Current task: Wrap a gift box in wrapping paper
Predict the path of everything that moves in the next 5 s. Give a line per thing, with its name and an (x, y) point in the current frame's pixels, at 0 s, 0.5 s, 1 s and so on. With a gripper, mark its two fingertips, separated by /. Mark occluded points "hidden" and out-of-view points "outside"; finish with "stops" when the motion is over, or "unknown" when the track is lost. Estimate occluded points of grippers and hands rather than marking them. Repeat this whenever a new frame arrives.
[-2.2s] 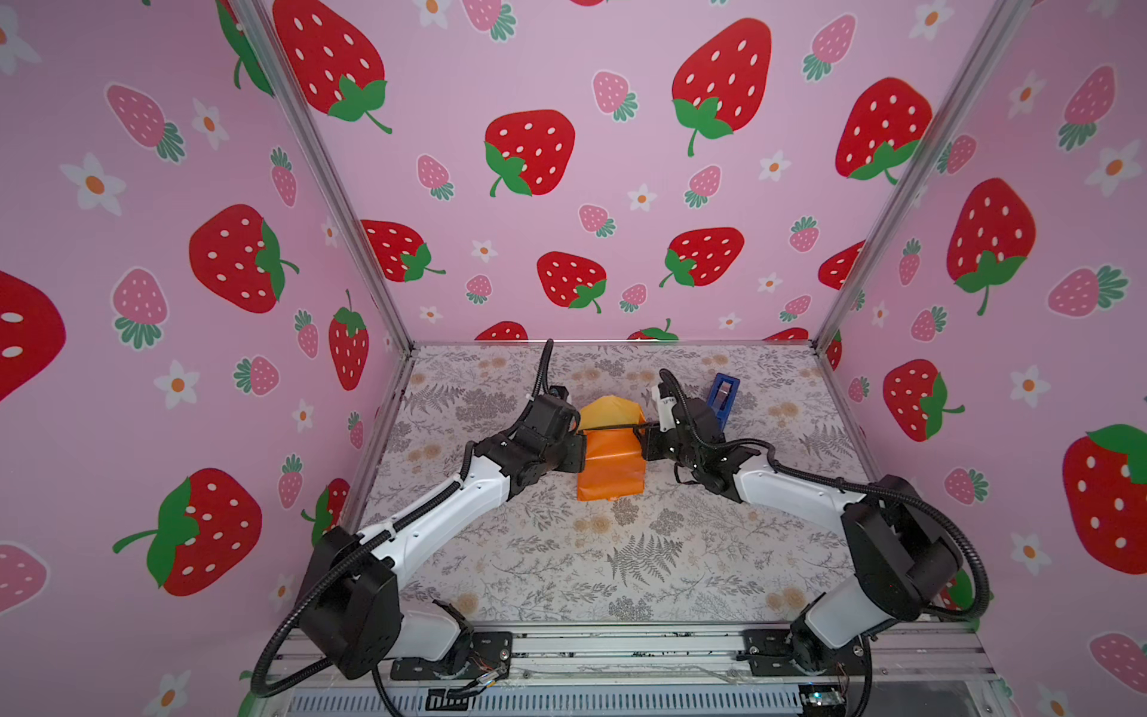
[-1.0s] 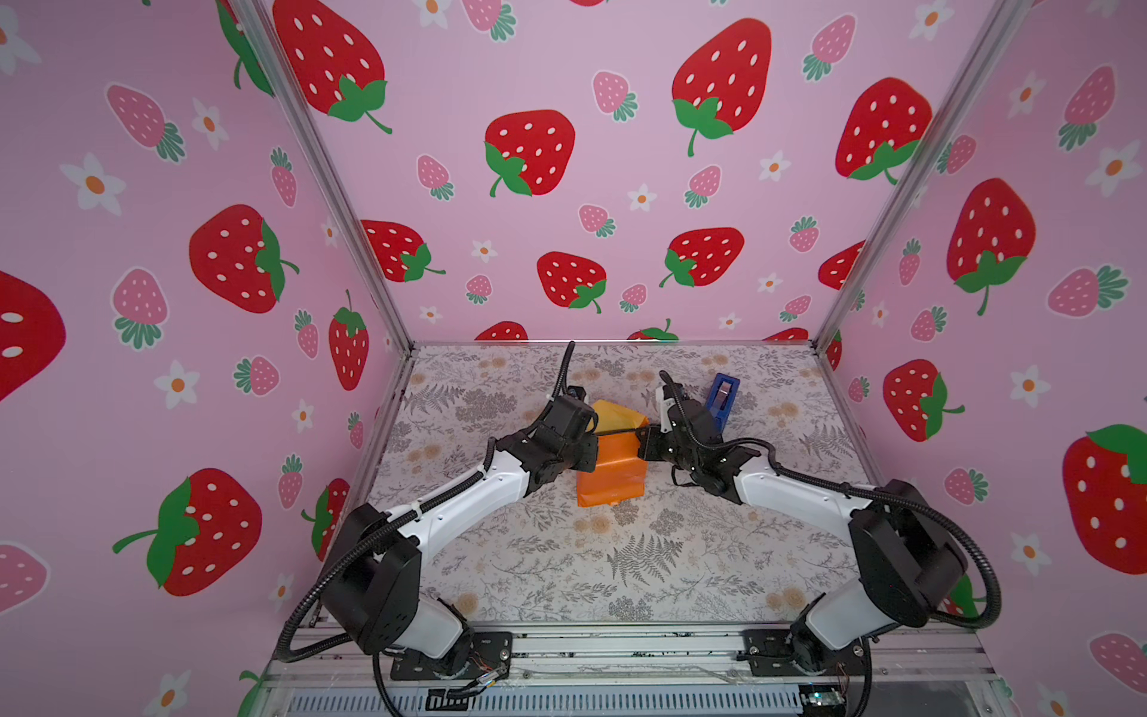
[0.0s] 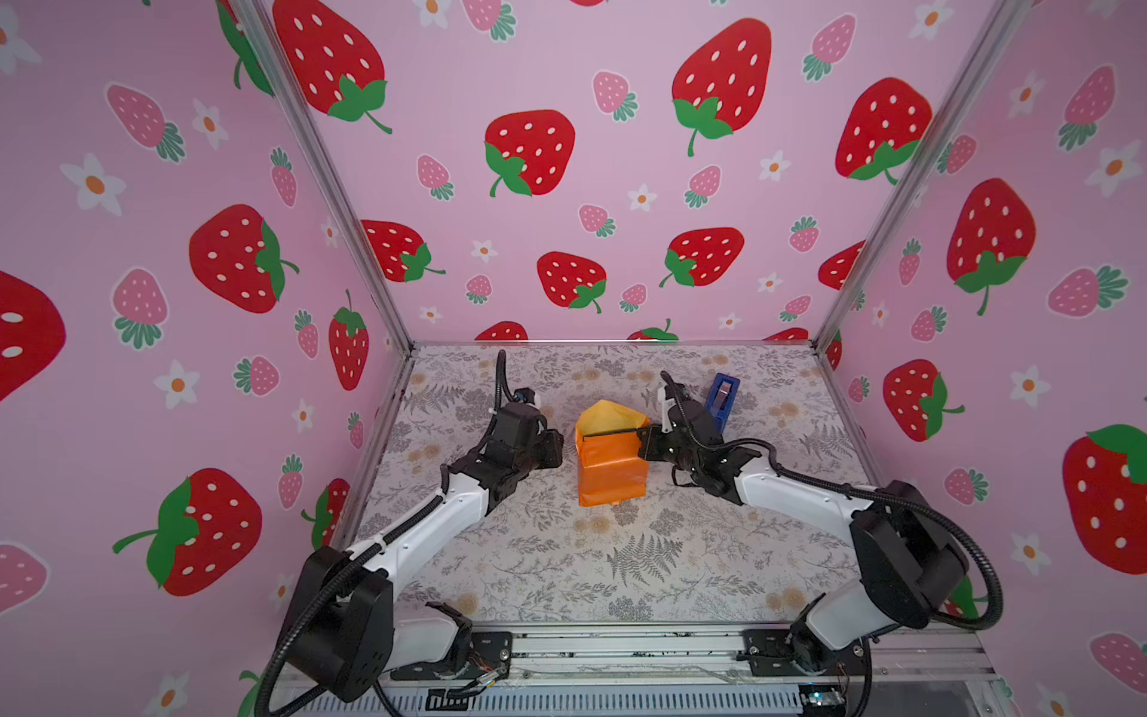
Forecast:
robot's left gripper: (543, 438)/(561, 436) (563, 444)/(579, 442) (568, 446)/(585, 444) (578, 444)/(598, 442) stops
robot's right gripper: (638, 433)/(638, 433) (638, 433)/(638, 433) (638, 433)/(638, 433) (638, 433)/(638, 433) (638, 437)/(645, 439) (637, 430)/(651, 432) (596, 420)/(598, 420) (588, 428)/(588, 428) (612, 426)/(612, 426) (637, 397)/(638, 397) (663, 436)/(676, 441)

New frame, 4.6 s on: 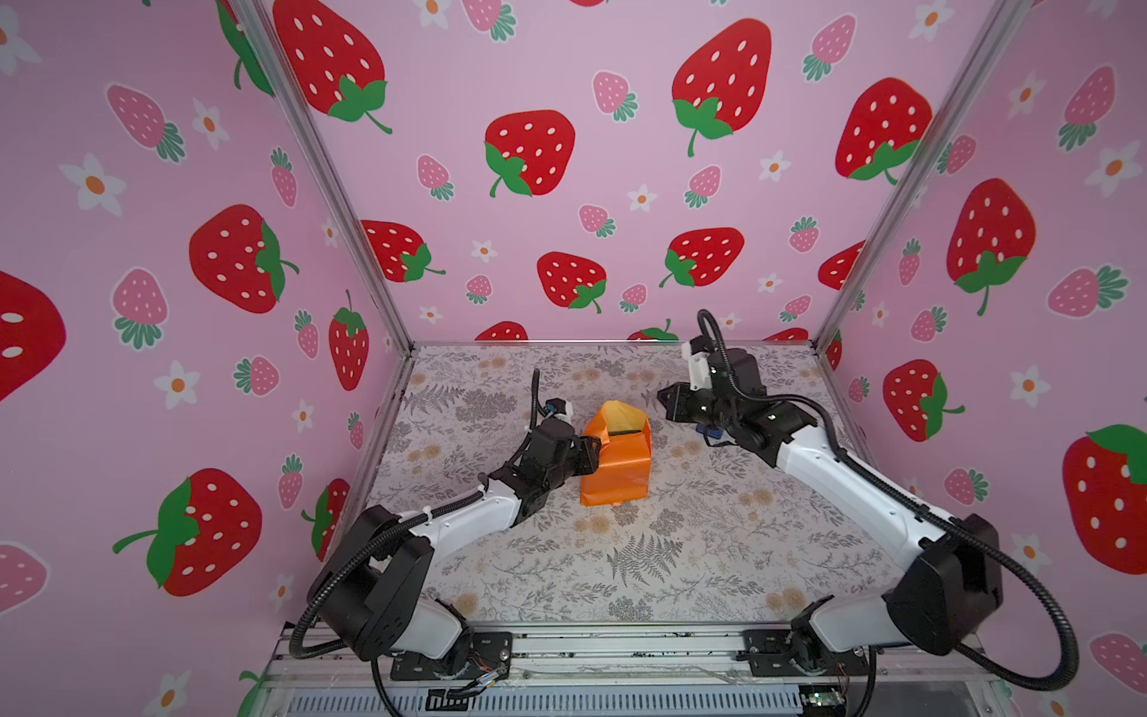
robot's left gripper: (582, 447)/(598, 444) (582, 446)/(598, 444) (582, 447)/(598, 444) (582, 447)/(598, 444) (582, 447)/(600, 446) (583, 446)/(601, 446) (583, 446)/(602, 447) (563, 442)/(582, 446) (556, 428)/(571, 431) (569, 439)/(582, 443) (583, 438)/(589, 441)
robot's right gripper: (657, 394)/(660, 394) (658, 436)/(671, 441) (638, 436)/(651, 441) (630, 436)/(645, 441) (617, 439)/(638, 442) (608, 440)/(633, 442) (608, 437)/(632, 439) stops

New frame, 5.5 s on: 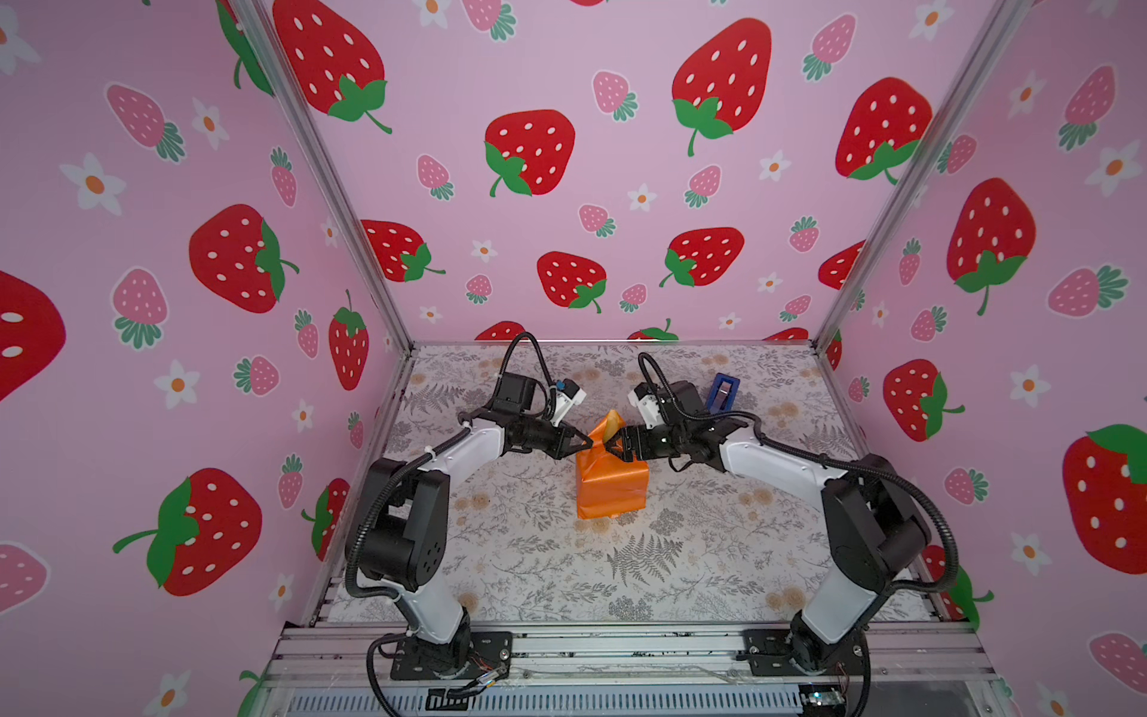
gift box in orange wrapping paper: (611, 470) (607, 479) (609, 488) (614, 494) (616, 497) stops
robot's left gripper: (590, 443)/(590, 443) (572, 459)/(572, 459) (577, 474)/(577, 474) (584, 477)/(584, 477) (585, 477)/(585, 477) (588, 477)/(588, 477) (594, 477)/(601, 479) (604, 464)/(613, 466) (604, 454)/(612, 456) (607, 449)/(608, 449) (605, 448)/(605, 448)
robot's right gripper: (606, 445)/(631, 445) (632, 422)/(655, 425) (632, 433)/(638, 434) (626, 459)/(629, 460) (623, 460)/(627, 461) (617, 469)/(622, 469) stops

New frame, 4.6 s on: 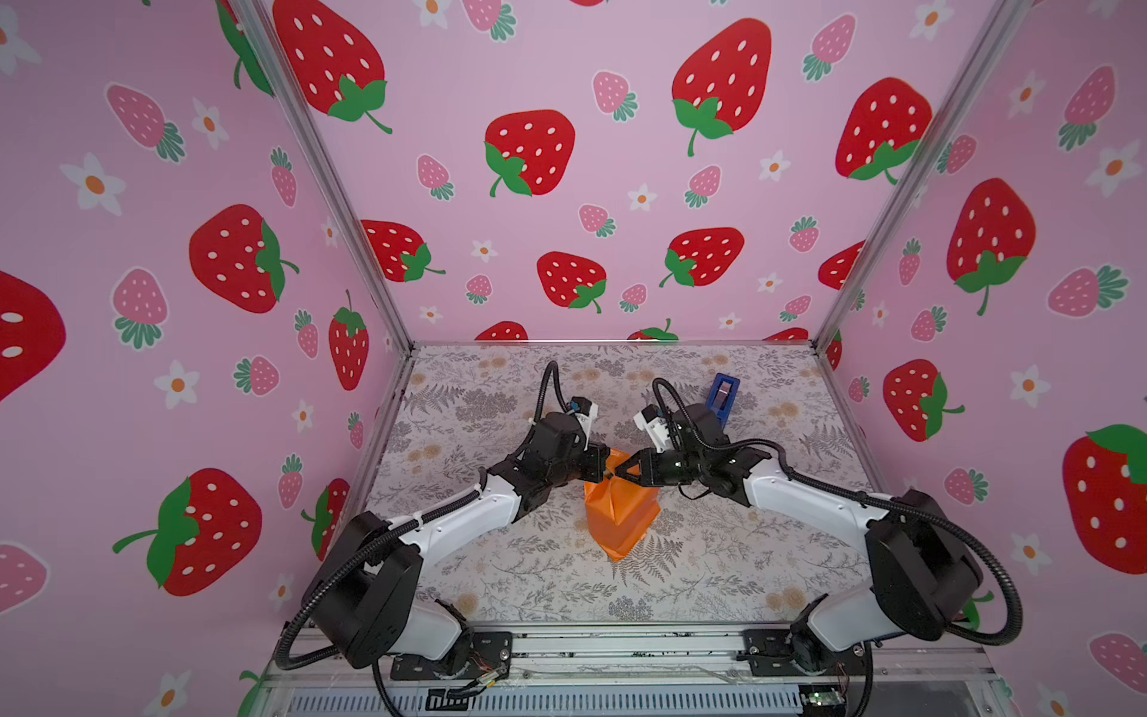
robot's left gripper: (607, 449)/(607, 449) (604, 448)/(604, 448) (604, 449)/(604, 449) (612, 453)/(612, 453) (619, 456)/(619, 456) (619, 460)/(619, 460) (618, 460)/(618, 460) (619, 461)/(619, 461) (629, 471)/(629, 471) stops
robot's right gripper: (616, 472)/(619, 473) (614, 475)/(618, 476) (598, 494)/(601, 494) (605, 490)/(607, 490) (647, 458)/(650, 460) (652, 458)/(666, 465) (629, 470)/(649, 476) (633, 482)/(656, 486) (633, 482)/(655, 485) (647, 476)/(672, 480) (655, 496)/(667, 508)

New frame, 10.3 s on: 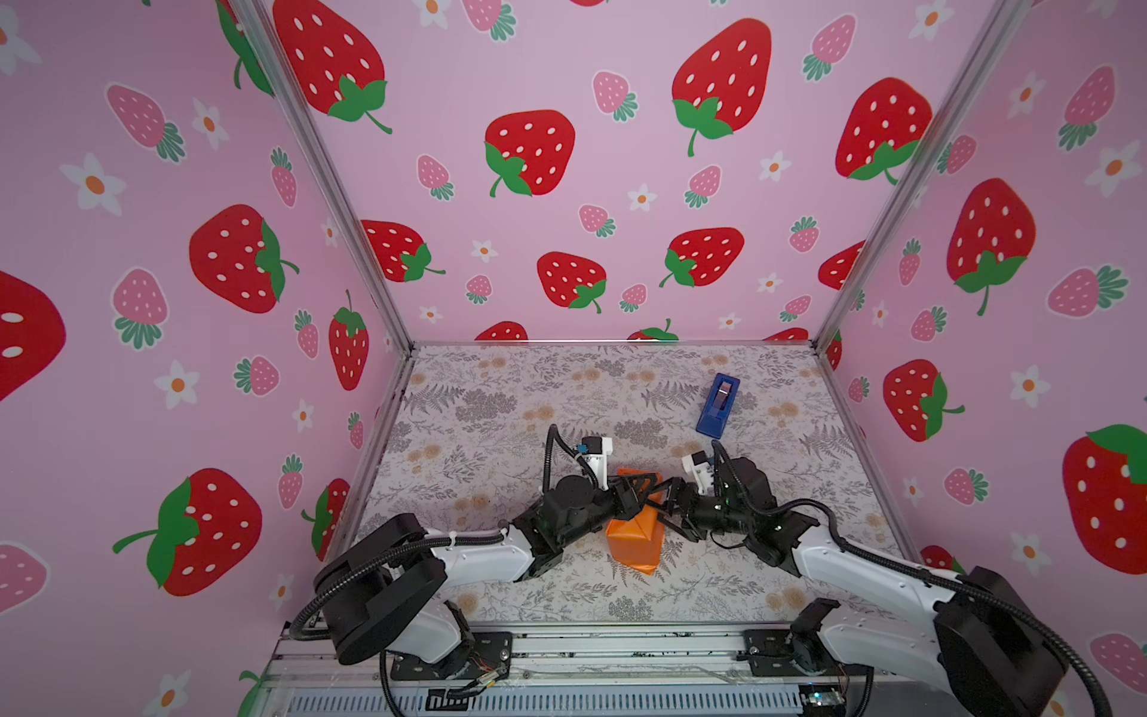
robot's left gripper: (643, 477)/(654, 477) (645, 477)/(656, 477) (647, 479)/(657, 479) (648, 478)/(656, 478) (649, 479)/(656, 478) (648, 478)/(656, 477) (649, 479)/(657, 479) (650, 450)/(665, 453) (592, 504)/(611, 502) (601, 510)/(617, 506) (605, 509)/(620, 506)
robot's right gripper: (639, 496)/(654, 517) (639, 501)/(653, 518) (641, 499)/(655, 517) (639, 500)/(655, 524) (645, 501)/(657, 523) (636, 499)/(651, 519) (637, 501)/(649, 514) (637, 501)/(648, 512) (636, 500)/(647, 512) (636, 500)/(649, 513) (637, 487)/(641, 489)

